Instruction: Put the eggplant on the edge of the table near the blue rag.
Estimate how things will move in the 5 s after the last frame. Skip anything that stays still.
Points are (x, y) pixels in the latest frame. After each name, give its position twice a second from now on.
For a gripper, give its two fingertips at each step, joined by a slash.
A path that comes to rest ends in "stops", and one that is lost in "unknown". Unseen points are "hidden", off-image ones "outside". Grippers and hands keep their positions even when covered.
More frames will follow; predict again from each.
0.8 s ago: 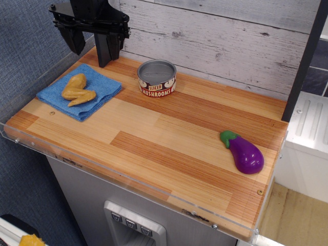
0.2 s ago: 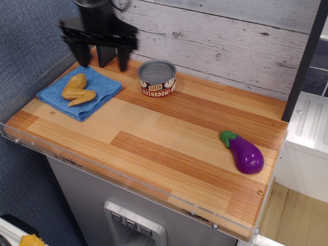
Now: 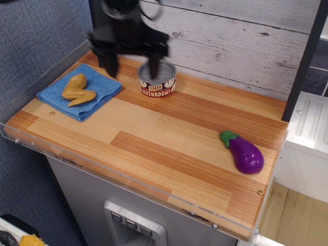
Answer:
purple toy eggplant: (244, 153) (244, 153) (244, 153) (244, 153) (244, 153) (242, 152) (238, 151) (230, 149) (186, 138) (147, 131) (117, 133)
black robot gripper: (113, 77)/(154, 79) (170, 107)/(211, 105) (208, 129)/(250, 123) (218, 142)/(257, 132) (227, 156)/(264, 148) (226, 158)/(259, 151) (223, 158)/(252, 152) (215, 156)/(243, 149) (172, 146)/(200, 135) (134, 141)/(160, 128) (104, 143)/(129, 129)

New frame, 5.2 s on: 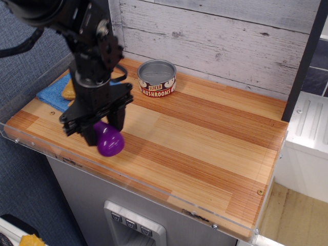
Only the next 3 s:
purple toy eggplant: (106, 136) (102, 141) (100, 145) stops
black robot gripper: (92, 146)/(117, 132) (88, 149)/(113, 135) (84, 154)/(112, 137) (80, 152)/(114, 135) (85, 134)/(124, 124) (97, 115)/(139, 113) (109, 96)/(154, 102)

